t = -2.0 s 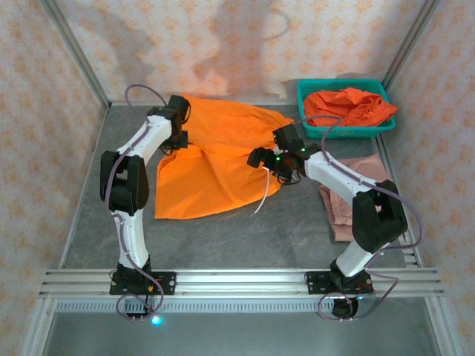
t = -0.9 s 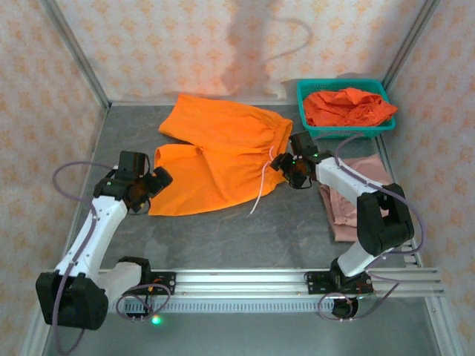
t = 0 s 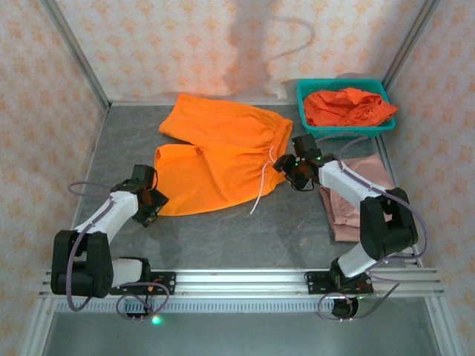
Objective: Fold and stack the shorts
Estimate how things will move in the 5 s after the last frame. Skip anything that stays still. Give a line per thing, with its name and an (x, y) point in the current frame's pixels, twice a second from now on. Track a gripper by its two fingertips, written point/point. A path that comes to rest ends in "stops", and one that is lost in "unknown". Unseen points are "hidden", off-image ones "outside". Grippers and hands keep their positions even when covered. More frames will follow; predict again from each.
bright orange drawstring shorts: (217, 155) (217, 155) (220, 152) (220, 152) (220, 152) (219, 144) (217, 134) (216, 127) (214, 120) (212, 118) (210, 135)
robot's left gripper: (149, 218)/(161, 204) (153, 211)/(157, 207) (152, 190)/(152, 190) (152, 191)/(152, 191) (152, 192)/(152, 192) (152, 192)/(152, 192) (127, 130)/(127, 130) (81, 51)/(81, 51) (89, 52)/(89, 52) (104, 53)/(104, 53) (63, 10)/(63, 10)
robot's right gripper: (277, 169)/(289, 179) (278, 170)/(289, 180) (275, 176)/(284, 186) (275, 175)/(282, 183) (277, 178)/(283, 185) (280, 179)/(280, 179) (286, 127)/(286, 127) (300, 63)/(300, 63) (300, 56)/(300, 56) (262, 54)/(262, 54) (280, 40)/(280, 40)

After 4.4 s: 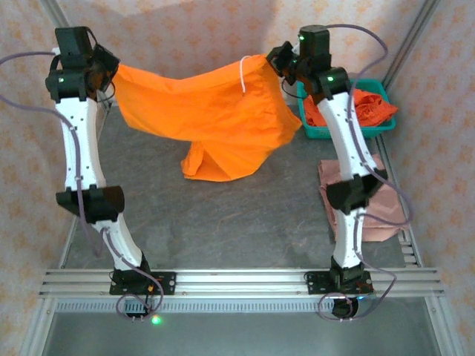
bright orange drawstring shorts: (213, 115) (210, 131) (207, 148) (206, 154) (205, 154) (204, 154) (206, 154) (211, 154) (216, 154) stops
robot's left gripper: (109, 64)/(109, 64) (73, 15)/(73, 15) (113, 114)/(113, 114) (118, 169)/(118, 169) (111, 143)/(111, 143) (130, 104)/(130, 104) (152, 92)/(152, 92) (165, 93)/(165, 93) (165, 93)/(178, 80) (155, 88)/(173, 70) (182, 151)/(198, 135)
robot's right gripper: (269, 57)/(269, 57) (274, 39)/(274, 39) (277, 116)/(277, 116) (262, 198)/(262, 198) (265, 194)/(265, 194) (273, 179)/(273, 179) (276, 173)/(276, 173) (280, 168)/(280, 168) (292, 152)/(299, 166) (270, 138)/(282, 160) (242, 166)/(258, 184)

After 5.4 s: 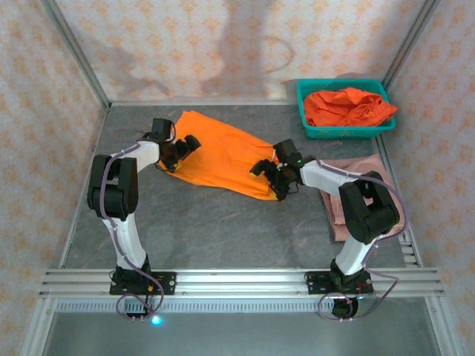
bright orange drawstring shorts: (223, 156) (217, 165) (214, 169) stops
robot's left gripper: (181, 163)/(197, 148) (173, 181)/(189, 165) (158, 156)/(174, 139) (157, 179)/(170, 160) (150, 190)/(163, 171) (148, 190)/(160, 171) (141, 187)/(154, 167) (125, 162)/(142, 146) (144, 168)/(163, 154) (153, 169)/(172, 156) (158, 170)/(178, 158)
robot's right gripper: (254, 176)/(270, 193) (261, 180)/(279, 195) (256, 140)/(275, 154) (249, 151)/(268, 164) (251, 154)/(270, 166) (254, 153)/(273, 165) (255, 150)/(274, 163) (277, 139)/(299, 147) (288, 148)/(312, 156) (277, 163)/(298, 170) (275, 168)/(289, 173)

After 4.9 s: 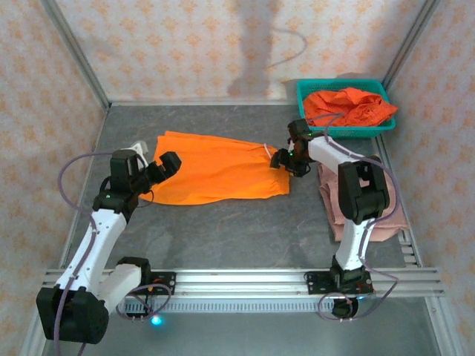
bright orange drawstring shorts: (212, 169) (211, 169) (212, 168) (224, 168) (239, 167) (252, 166) (260, 164) (269, 162) (274, 163) (276, 166) (278, 168)
robot's left gripper: (157, 170)/(177, 158) (160, 170)/(180, 158) (160, 170)/(180, 158) (160, 170)/(180, 158) (159, 169)/(179, 158) (168, 166)/(186, 156) (210, 168)/(211, 167) (226, 179)/(226, 179) (237, 182)/(237, 182) (242, 184)/(242, 184) (240, 194)/(240, 194)
robot's right gripper: (275, 168)/(289, 173) (274, 171)/(285, 175) (277, 171)/(278, 172) (290, 161)/(291, 161) (300, 150)/(301, 149) (311, 138)/(312, 138) (315, 127)/(316, 126) (314, 123)/(315, 122) (295, 121)/(296, 120) (290, 127)/(291, 126) (310, 120)/(311, 119)

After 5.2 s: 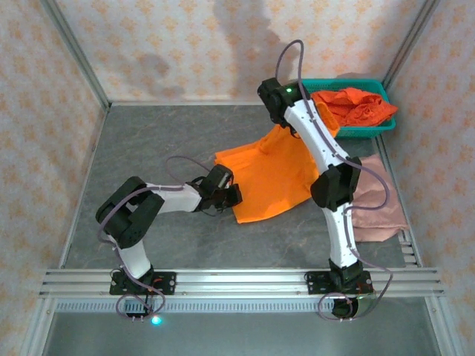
bright orange drawstring shorts: (279, 169) (272, 173) (263, 180) (258, 186) (268, 179) (256, 180) (239, 183) (231, 184) (231, 185) (233, 184) (253, 176)
robot's left gripper: (240, 199)/(240, 199) (236, 203)/(236, 203) (235, 203)/(235, 203) (234, 201)/(236, 200) (236, 194)/(240, 193) (220, 193)/(223, 192) (163, 191)/(167, 190) (165, 193)/(168, 191) (166, 194)/(170, 193) (168, 195)/(171, 194) (202, 199)/(206, 198)
robot's right gripper: (316, 118)/(317, 117) (319, 117)/(320, 116) (280, 134)/(282, 133) (266, 149)/(268, 148) (317, 135)/(318, 135) (314, 141)/(316, 141) (287, 173)/(310, 173) (286, 167)/(309, 177) (289, 184)/(306, 195) (294, 181)/(296, 182) (307, 144)/(309, 144)

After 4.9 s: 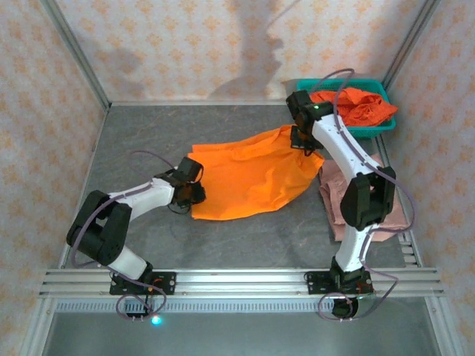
bright orange drawstring shorts: (251, 177) (262, 176) (271, 175) (270, 175) (270, 174) (270, 173) (270, 171) (269, 169) (266, 165) (262, 165) (259, 166)
robot's left gripper: (196, 198)/(199, 197) (238, 195)/(241, 194) (250, 194)/(253, 193) (228, 193)/(244, 186) (219, 161)/(236, 150) (227, 175)/(245, 164) (236, 167)/(248, 160) (246, 154)/(247, 154) (258, 122)/(259, 122) (228, 153)/(229, 153) (218, 136)/(236, 132)
robot's right gripper: (306, 147)/(308, 147) (288, 145)/(290, 145) (269, 155)/(271, 155) (243, 162)/(267, 166) (253, 158)/(275, 167) (248, 182)/(273, 186) (249, 195)/(271, 189) (260, 187)/(260, 187) (262, 166)/(262, 166) (242, 192)/(242, 192) (230, 171)/(251, 170)

